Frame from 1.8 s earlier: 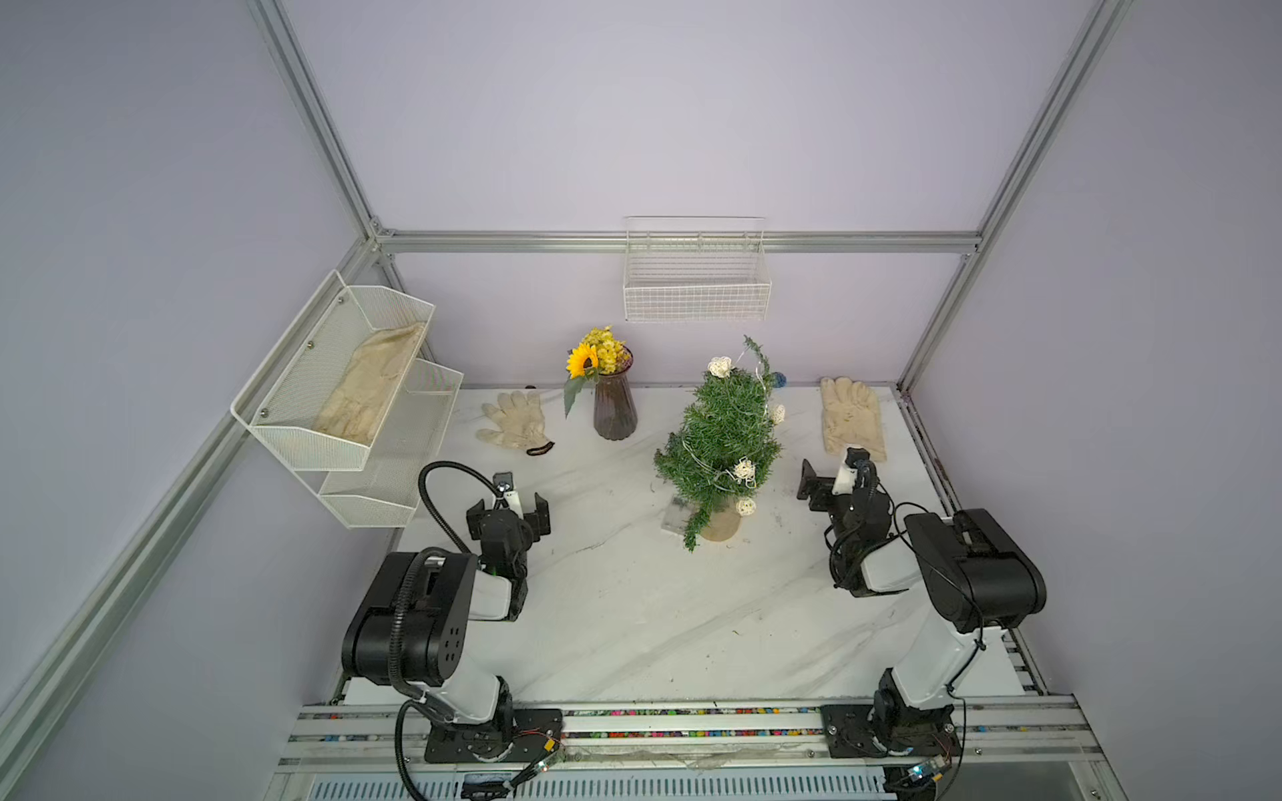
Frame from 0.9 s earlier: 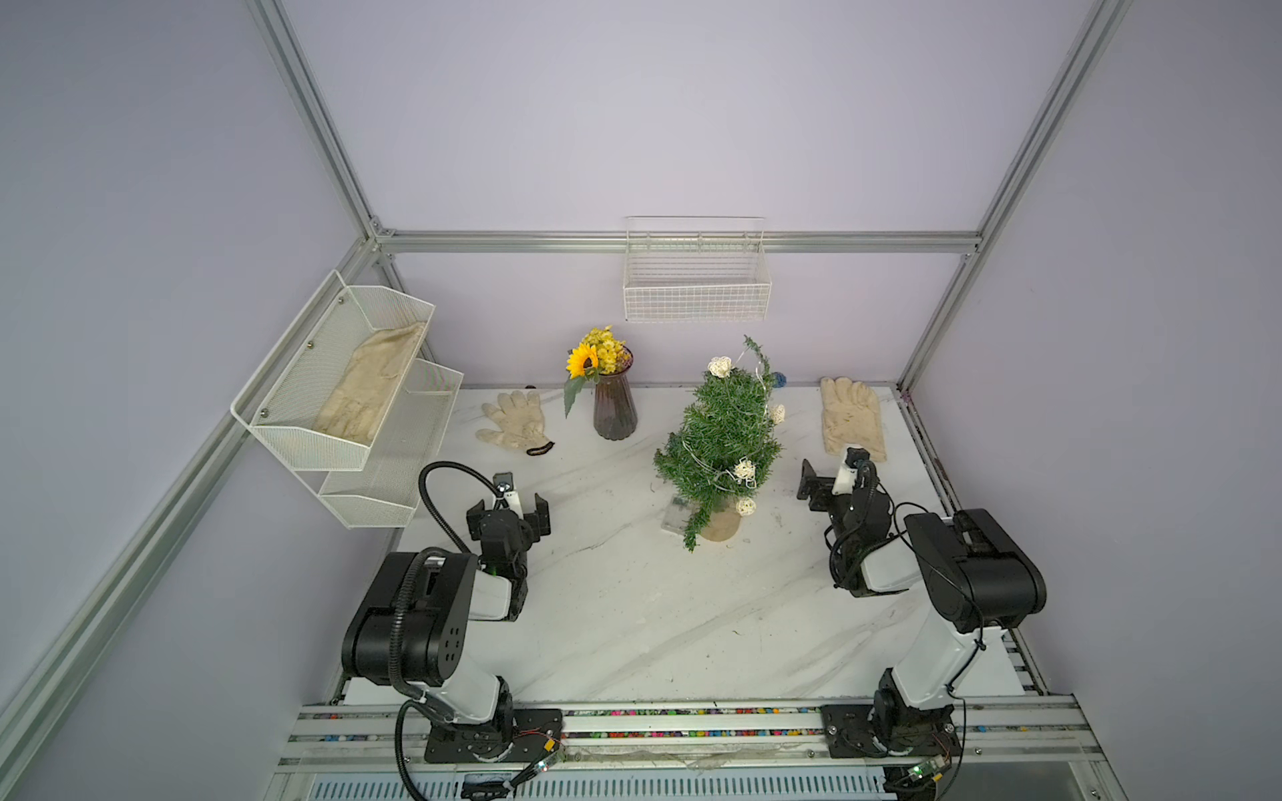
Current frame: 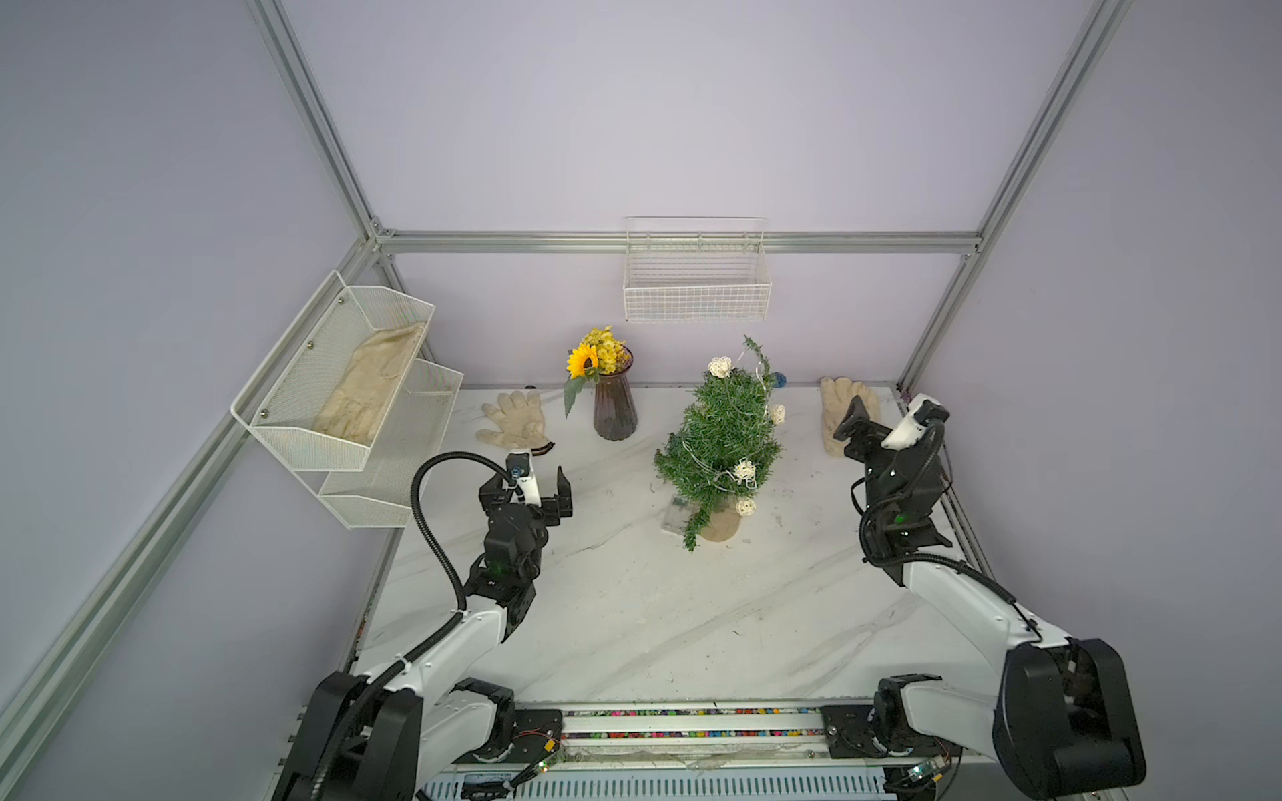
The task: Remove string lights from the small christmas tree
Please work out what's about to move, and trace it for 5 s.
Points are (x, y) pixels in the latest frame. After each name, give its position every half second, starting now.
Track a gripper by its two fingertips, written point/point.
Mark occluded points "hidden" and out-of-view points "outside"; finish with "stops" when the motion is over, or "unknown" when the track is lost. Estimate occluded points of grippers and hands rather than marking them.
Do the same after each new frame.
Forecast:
string lights with rattan balls: (733, 443) (733, 443) (733, 443) (733, 443) (733, 443) (734, 436) (735, 429) (727, 403) (724, 420) (720, 428) (711, 438)
robot's left gripper: (504, 470)/(559, 468) (538, 489)/(587, 482) (518, 519)/(565, 500) stops
robot's right gripper: (859, 398)/(907, 419) (842, 423)/(871, 446) (816, 425)/(826, 429) (767, 443)/(775, 441) (750, 442)/(759, 440) (752, 432)/(753, 432) (767, 381)/(769, 381) (724, 309)/(726, 309) (690, 366)/(692, 365) (706, 364)/(708, 362) (695, 372)/(697, 370)

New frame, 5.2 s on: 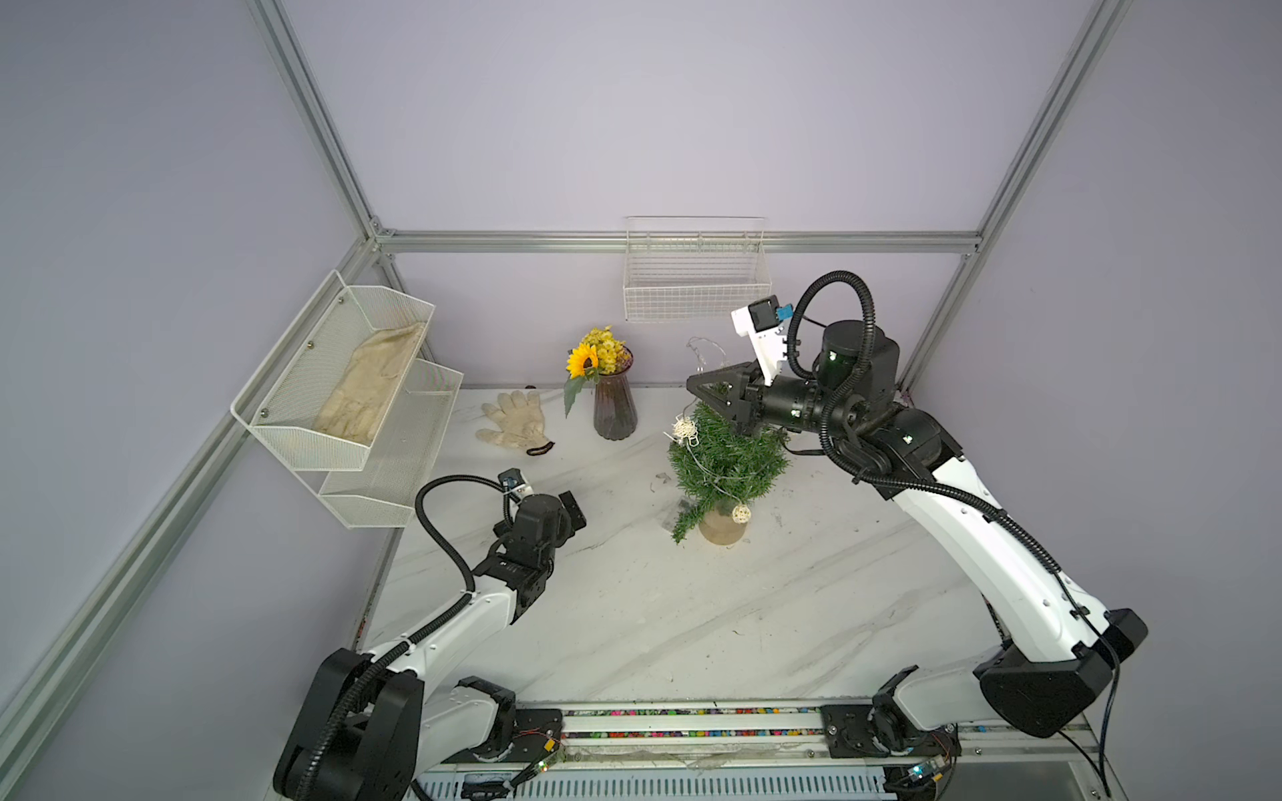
string lights with rattan balls: (707, 445) (721, 465) (731, 472) (731, 470) (729, 465) (729, 465) (731, 469) (728, 465) (731, 465) (739, 467) (747, 473)
robot's left gripper: (521, 516)/(567, 496) (546, 486)/(587, 470) (632, 424)/(654, 421) (695, 447)/(710, 451) (710, 452)/(711, 452) (725, 461)/(725, 462) (726, 463)/(727, 463) (730, 468)/(731, 468) (723, 462)/(727, 465) (704, 446)/(720, 453) (691, 446)/(719, 457)
robot's right gripper: (687, 385)/(688, 384) (710, 488)/(711, 487) (736, 499)/(738, 497) (731, 491)/(733, 490) (740, 457)/(741, 457) (726, 441)/(728, 443) (722, 436)/(727, 440) (714, 429)/(717, 433) (730, 428)/(731, 428) (753, 426)/(754, 426) (765, 427)/(767, 427)

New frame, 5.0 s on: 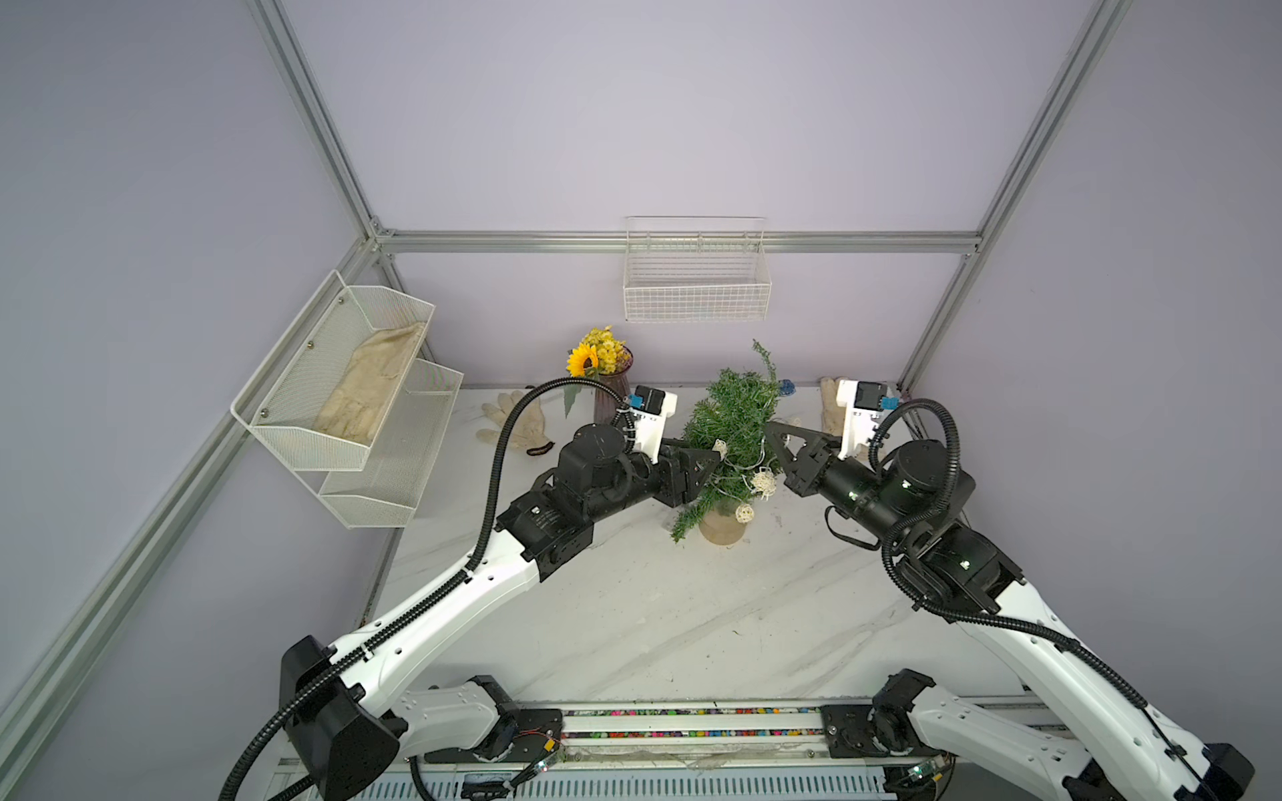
string lights with rattan balls: (747, 473) (737, 477) (736, 472) (736, 470) (735, 469) (735, 469) (744, 454) (771, 436) (784, 427) (767, 384) (722, 382)
robot's left gripper: (691, 446)/(719, 457) (715, 462)/(732, 468) (727, 466)/(727, 467) (727, 467)/(728, 467) (728, 468)/(729, 468) (716, 464)/(732, 470) (701, 457)/(718, 462) (674, 454)/(691, 457) (634, 459)/(649, 460) (608, 492)/(623, 492) (611, 499)/(628, 500)
robot's right gripper: (766, 427)/(767, 427) (738, 454)/(740, 455) (731, 445)/(733, 446) (730, 432)/(737, 435) (725, 427)/(729, 429) (724, 430)/(725, 431) (753, 399)/(755, 400) (801, 376)/(803, 376) (821, 368)/(823, 368) (795, 284)/(797, 284) (687, 265)/(689, 266)

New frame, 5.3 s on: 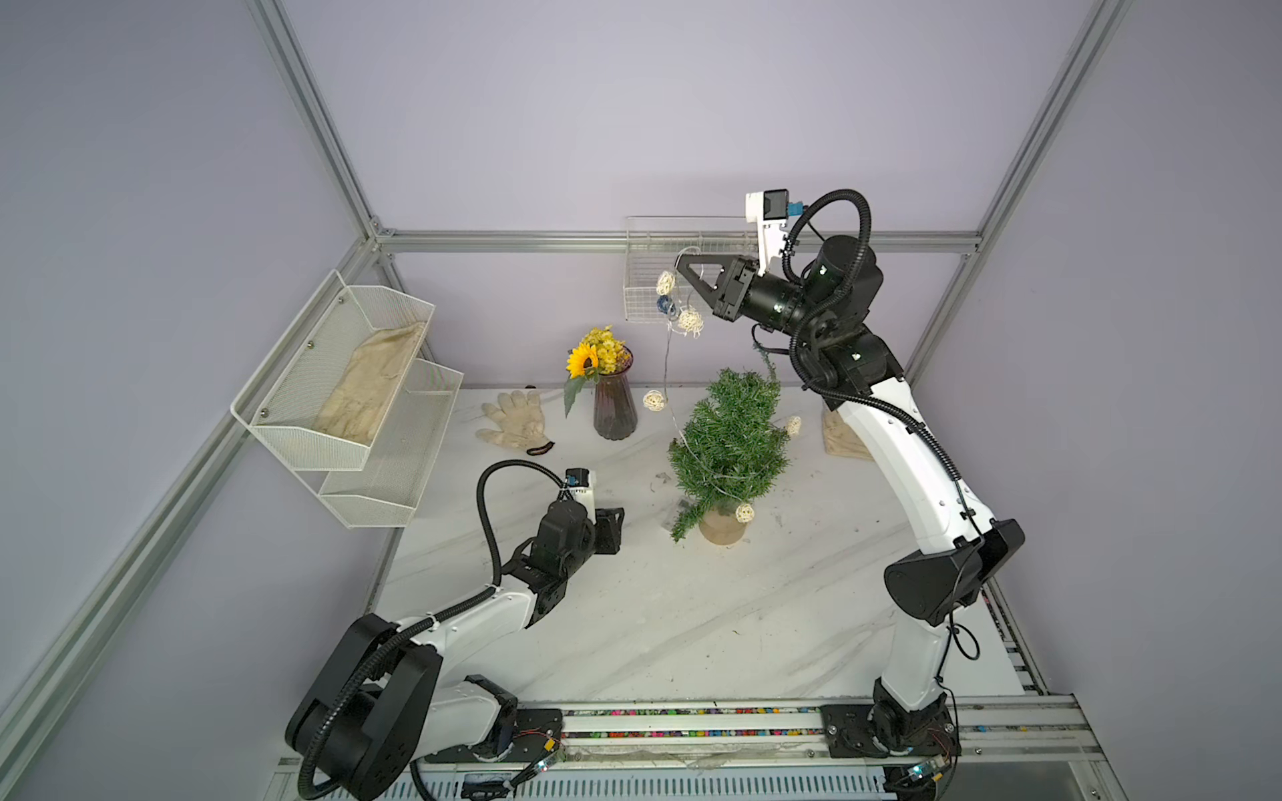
string lights with rattan balls: (693, 380) (754, 413) (855, 427) (809, 499) (766, 531) (759, 526) (758, 518) (760, 515) (766, 512) stops
robot's left gripper: (605, 512)/(622, 512) (597, 536)/(615, 529) (587, 539)/(605, 529) (601, 530)/(621, 521) (611, 533)/(629, 525) (626, 512)/(645, 506) (640, 497)/(659, 491) stops
robot's right gripper: (675, 262)/(677, 262) (721, 333)/(722, 333) (916, 338)/(919, 338) (845, 436)/(848, 436) (776, 516)/(778, 516) (771, 497)/(773, 497) (762, 477)/(771, 476) (772, 475)/(776, 475) (785, 472)/(788, 472) stops

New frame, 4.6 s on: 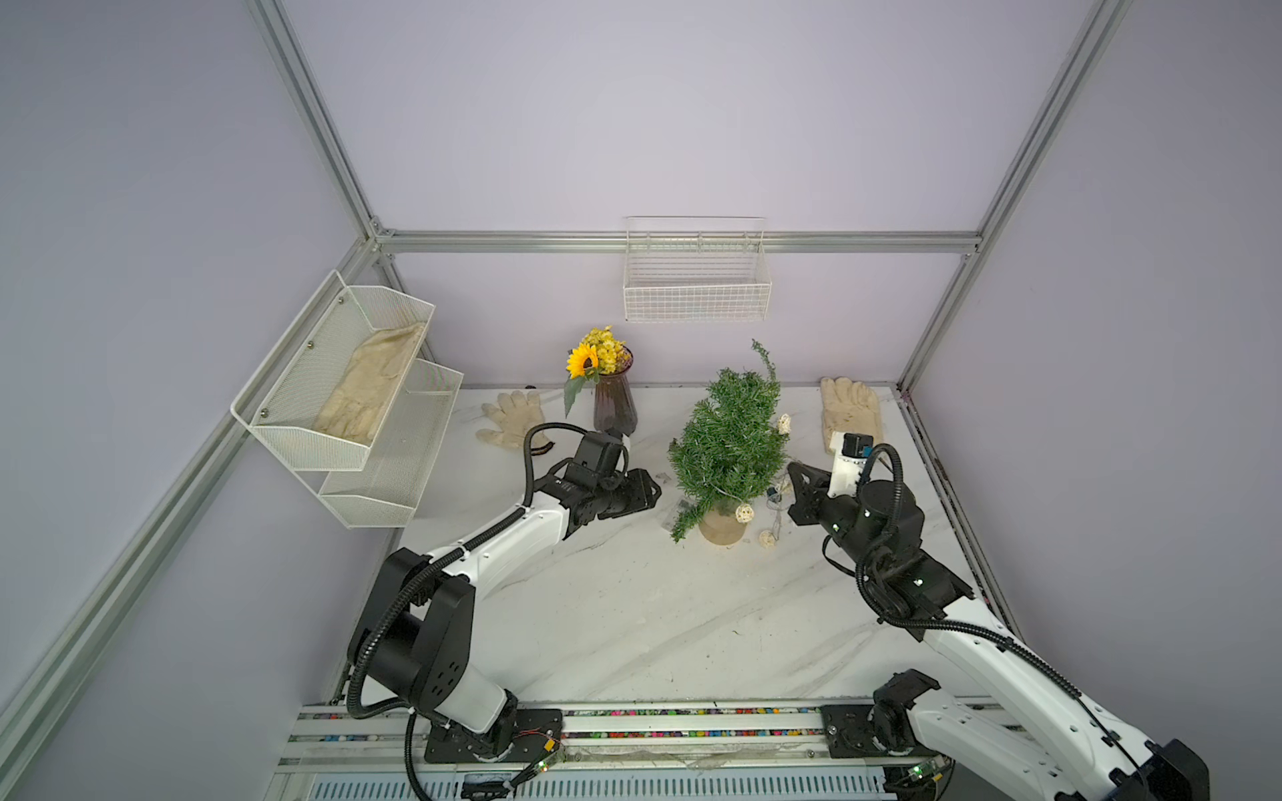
string lights with rattan balls: (771, 499) (767, 509) (763, 511) (778, 475) (787, 447) (793, 435) (767, 401) (735, 375) (709, 366) stops
robot's left gripper: (641, 497)/(660, 491) (644, 495)/(662, 489) (646, 492)/(663, 486) (646, 492)/(663, 486) (645, 493)/(663, 488) (643, 493)/(661, 488) (640, 491)/(658, 487) (624, 464)/(648, 459) (622, 382)/(655, 380) (663, 308)/(694, 321) (685, 308)/(711, 320)
robot's right gripper: (791, 465)/(793, 465) (786, 473)/(789, 473) (778, 480)/(780, 479) (808, 430)/(811, 429) (827, 387)/(830, 388) (835, 379)/(838, 380) (802, 341)/(805, 342) (755, 296)/(757, 296) (713, 282)/(715, 282) (703, 281)/(704, 281) (697, 289)/(698, 289)

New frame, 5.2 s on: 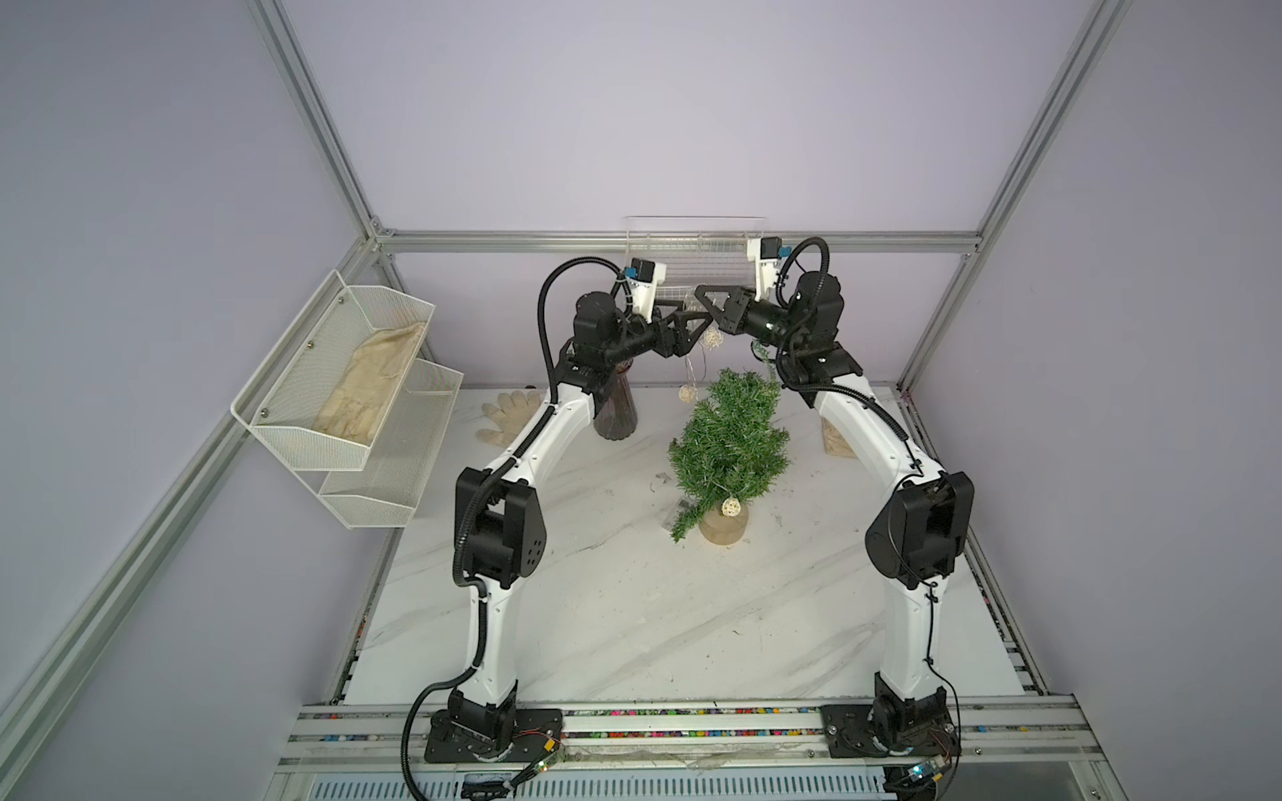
string lights with rattan balls: (703, 370) (705, 370) (704, 370) (703, 370) (703, 372) (701, 376) (687, 393) (664, 425) (662, 482) (688, 528) (695, 537)
robot's left gripper: (687, 304)/(712, 315) (693, 307)/(713, 315) (692, 304)/(715, 316) (685, 310)/(710, 327) (694, 310)/(711, 322) (703, 314)/(708, 318) (675, 310)/(680, 312) (635, 339)/(641, 340) (629, 412)/(635, 415) (687, 477)/(693, 480) (694, 479)/(700, 481)
robot's right gripper: (696, 290)/(697, 290) (696, 293)/(697, 293) (698, 292)/(699, 292) (699, 288)/(700, 288) (692, 295)/(693, 295) (690, 299)/(691, 299) (693, 299)/(704, 301) (747, 281)/(761, 287) (771, 344)/(787, 353) (781, 432)/(798, 443) (771, 494)/(785, 505)

